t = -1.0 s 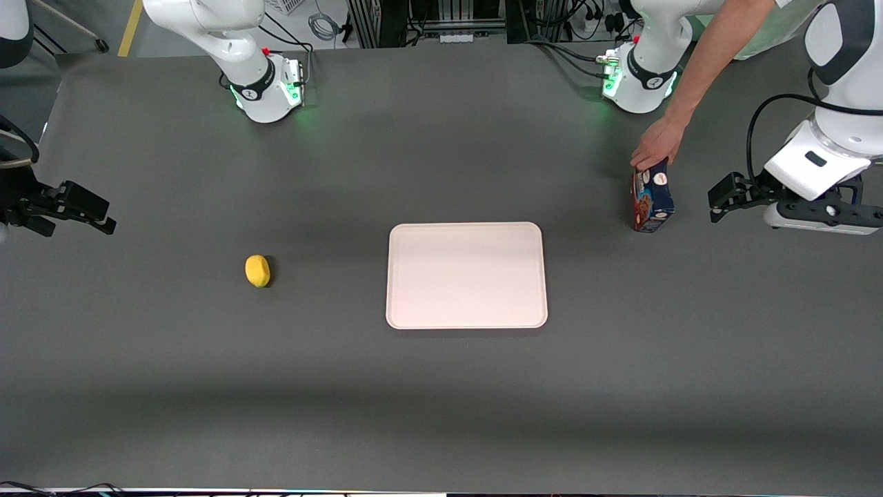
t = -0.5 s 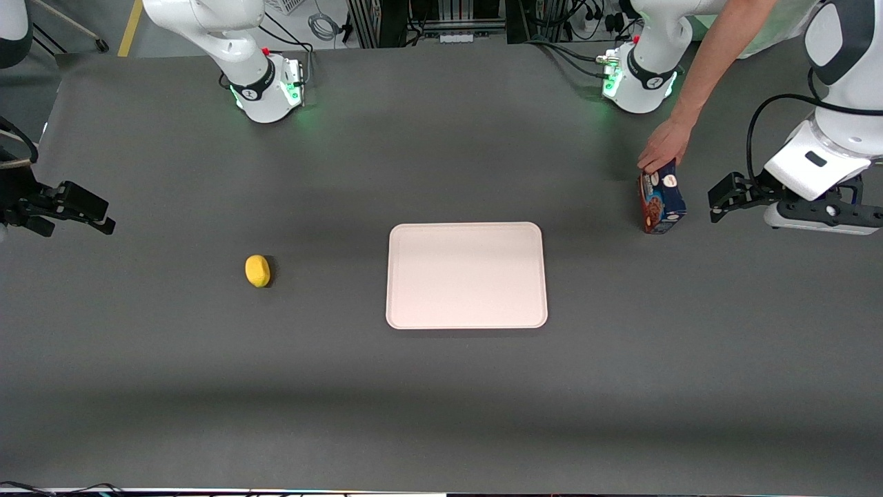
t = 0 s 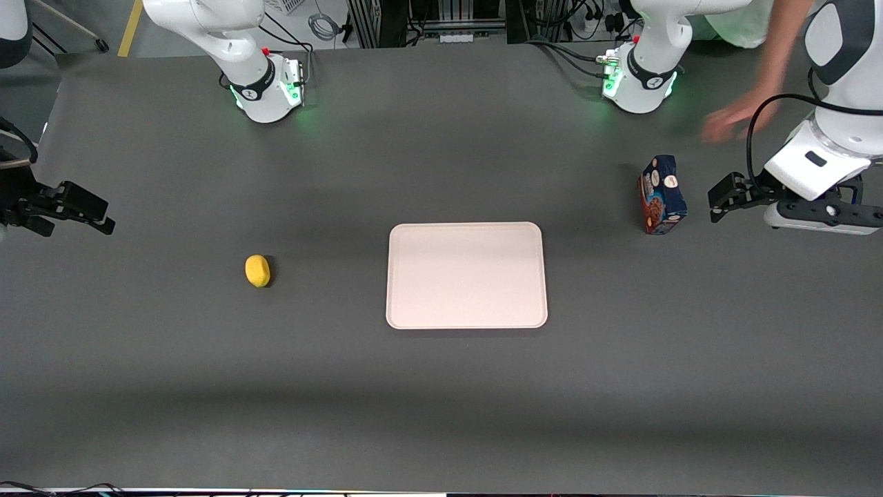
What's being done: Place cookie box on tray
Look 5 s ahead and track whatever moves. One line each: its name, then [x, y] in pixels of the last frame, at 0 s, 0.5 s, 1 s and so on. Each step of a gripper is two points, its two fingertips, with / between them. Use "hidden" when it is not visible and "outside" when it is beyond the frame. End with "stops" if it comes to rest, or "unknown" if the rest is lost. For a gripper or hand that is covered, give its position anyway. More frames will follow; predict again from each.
right gripper: [713, 221]/[711, 207] [713, 221]/[711, 207] [713, 221]/[711, 207] [713, 220]/[710, 206] [712, 219]/[709, 204] [715, 215]/[712, 198] [717, 207]/[714, 189] [706, 203]/[701, 184] [684, 201]/[680, 182] [669, 198]/[663, 180] [659, 197]/[653, 179]

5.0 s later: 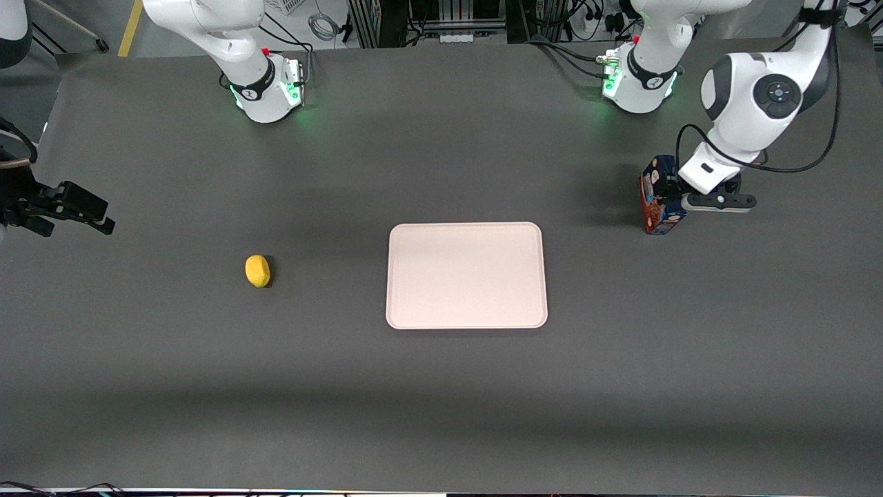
blue cookie box: [662, 195] [662, 195] [662, 195] [663, 195] [671, 195] [696, 187] [726, 157] [665, 156] [564, 172] [526, 223] [518, 258]
right gripper: [658, 197]/[653, 179] [653, 195]/[649, 177] [649, 195]/[646, 176] [653, 194]/[650, 175] [665, 192]/[661, 174] [689, 185]/[685, 164] [722, 153]/[716, 129] [658, 152]/[653, 129] [556, 171]/[552, 148] [518, 221]/[515, 202] [512, 258]/[511, 241]

